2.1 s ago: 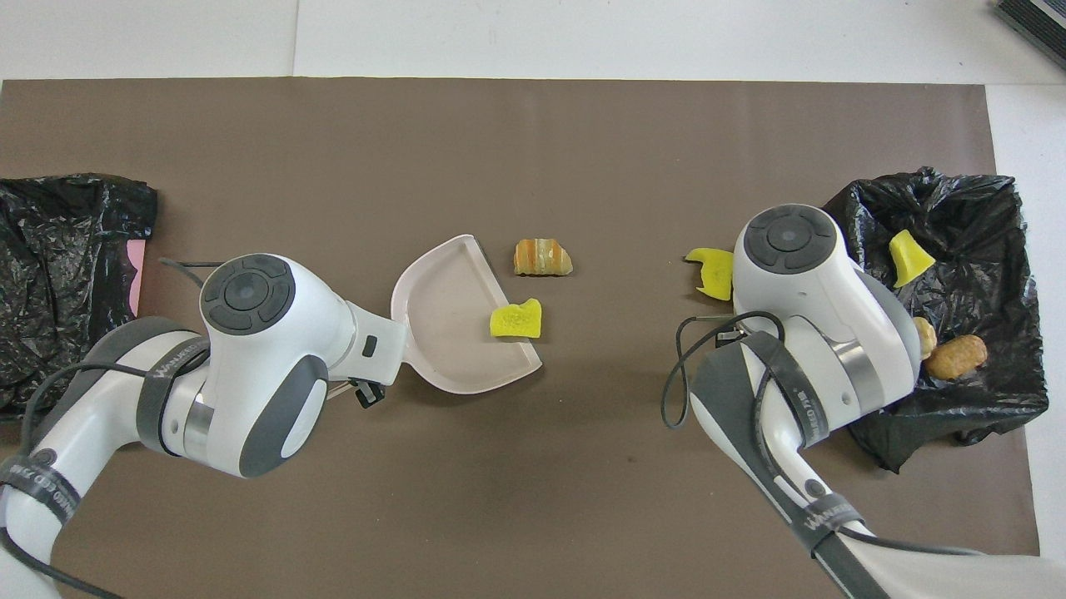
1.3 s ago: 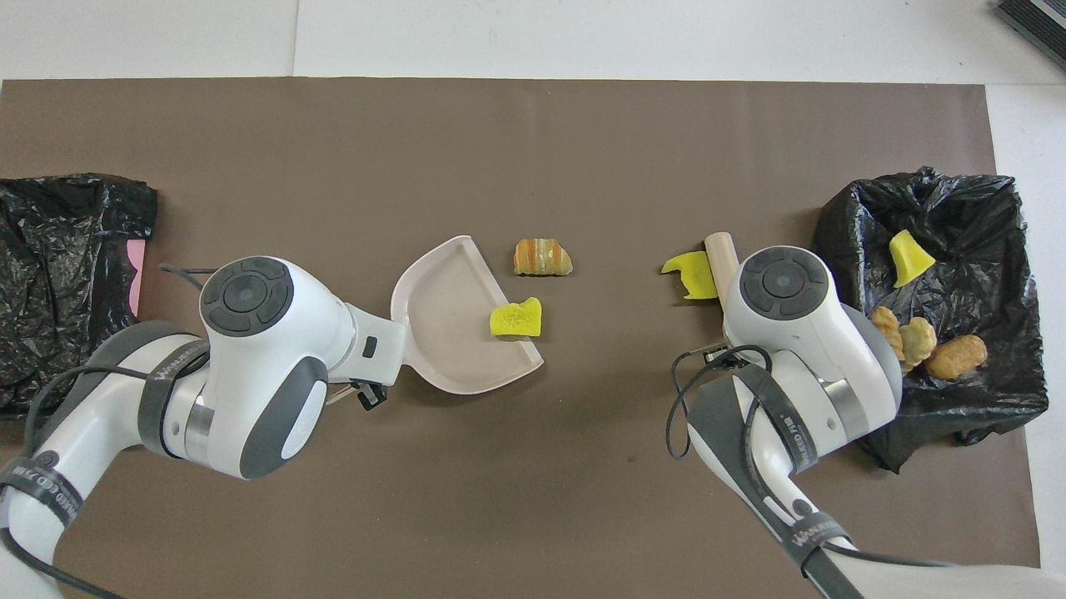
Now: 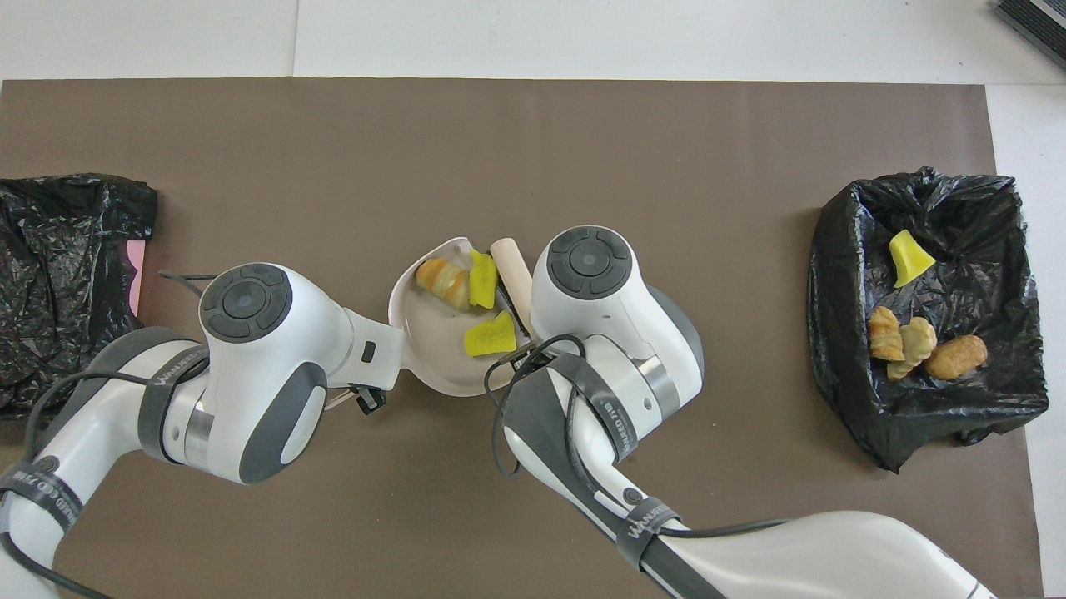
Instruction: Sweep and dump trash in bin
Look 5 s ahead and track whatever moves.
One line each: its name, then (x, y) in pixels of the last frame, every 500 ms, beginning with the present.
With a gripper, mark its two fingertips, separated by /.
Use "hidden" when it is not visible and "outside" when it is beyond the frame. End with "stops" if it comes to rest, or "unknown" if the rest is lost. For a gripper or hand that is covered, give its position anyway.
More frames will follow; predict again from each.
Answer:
beige dustpan: (450, 324) (445, 323) (421, 298) (333, 241) (199, 238) (63, 271) (0, 311) (0, 316) hidden hidden (30, 241)
beige hand brush: (543, 329) (527, 340) (605, 326) (574, 379) (536, 447) (493, 480) (477, 489) stops
striped bread piece: (443, 281) (421, 316) (396, 298) (305, 243) (171, 244) (72, 258) hidden hidden (41, 283) (48, 285) hidden
yellow sponge chunk: (490, 336) (460, 351) (443, 324) (363, 262) (235, 260) (137, 276) hidden hidden (20, 345) (10, 346) (10, 346)
yellow sponge scrap with tail: (481, 278) (458, 302) (440, 268) (348, 202) (215, 196) (120, 211) hidden hidden (72, 291) stops
robot's left gripper: (373, 381)/(362, 363) (373, 381)/(361, 364) (360, 366)/(343, 353) (282, 325)/(262, 315) (153, 320)/(130, 311) outside outside outside outside outside outside
robot's right gripper: (565, 356)/(551, 364) (549, 366)/(533, 373) (631, 355)/(613, 361) (595, 413)/(576, 417) (555, 495)/(536, 497) (497, 522)/(480, 524) (496, 524)/(467, 526) (523, 502)/(457, 507) (584, 426)/(509, 439) (699, 360)/(618, 385) (841, 301)/(757, 328)

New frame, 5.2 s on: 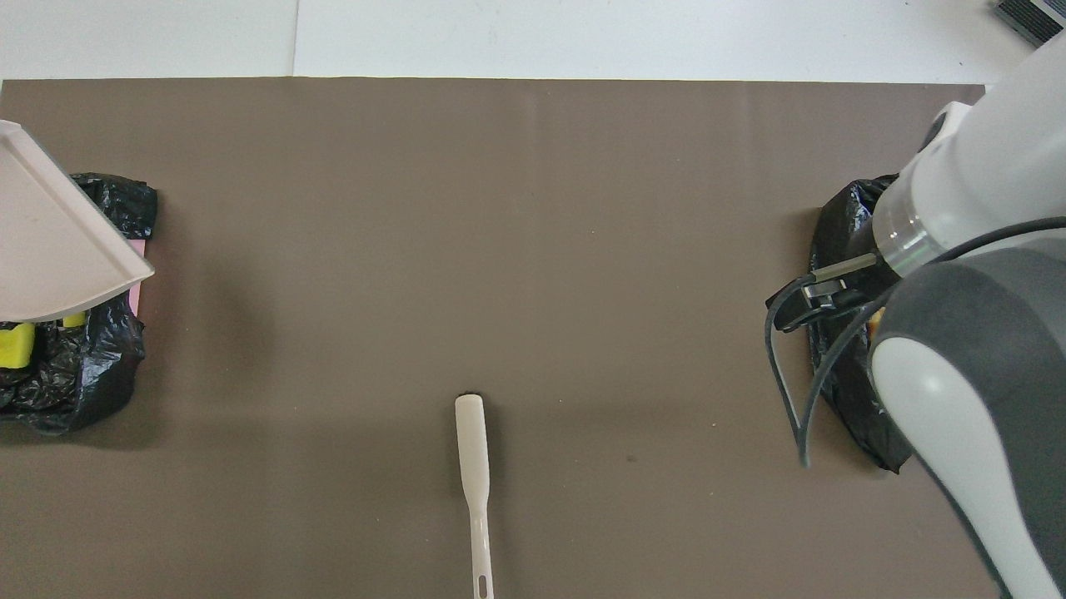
beige dustpan: (30, 241) (264, 226) (449, 228) (515, 246) (524, 258) stops
robot's left gripper: outside (210, 301)/(182, 293) (462, 297)/(438, 296) (522, 309)/(500, 310) (535, 315)/(513, 317) (546, 313)/(501, 320) (493, 280)/(430, 298) (360, 296)/(289, 308) (287, 328)/(214, 337) (195, 339)/(120, 341) (135, 340)/(55, 335)
robot's right gripper: (877, 295)/(790, 319) (936, 280)/(845, 295) (1007, 270)/(912, 275) outside/(995, 267) outside/(989, 285) outside/(987, 284) (1062, 291)/(969, 281) (1049, 297)/(957, 288) (1042, 298)/(949, 291) stops

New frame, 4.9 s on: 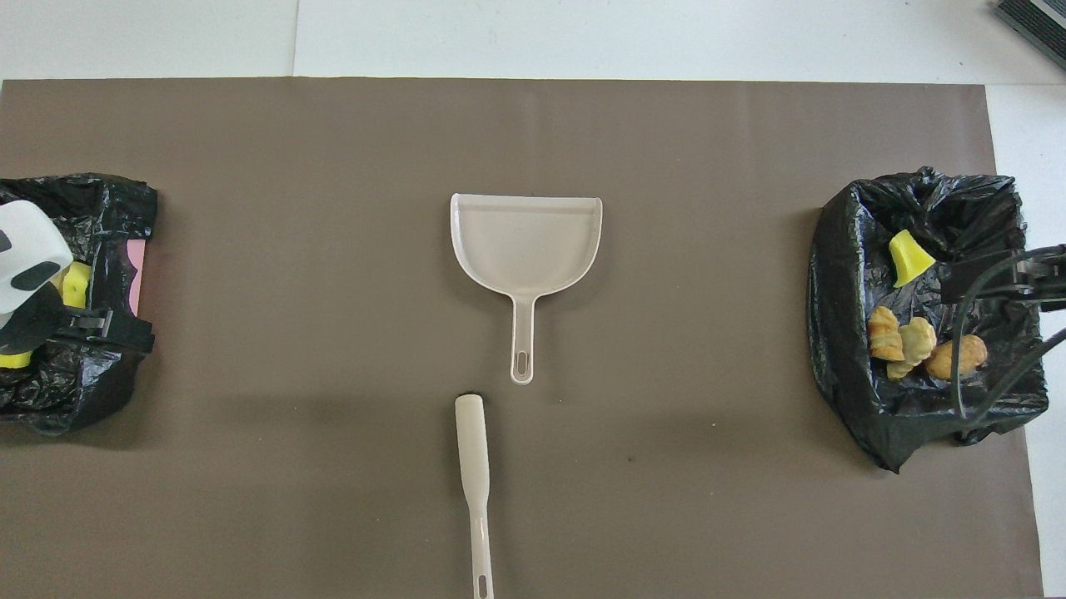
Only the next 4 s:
robot's left gripper: (143, 343)/(64, 338) (72, 329)/outside (82, 334)/outside (78, 327)/outside (83, 312)/outside stops

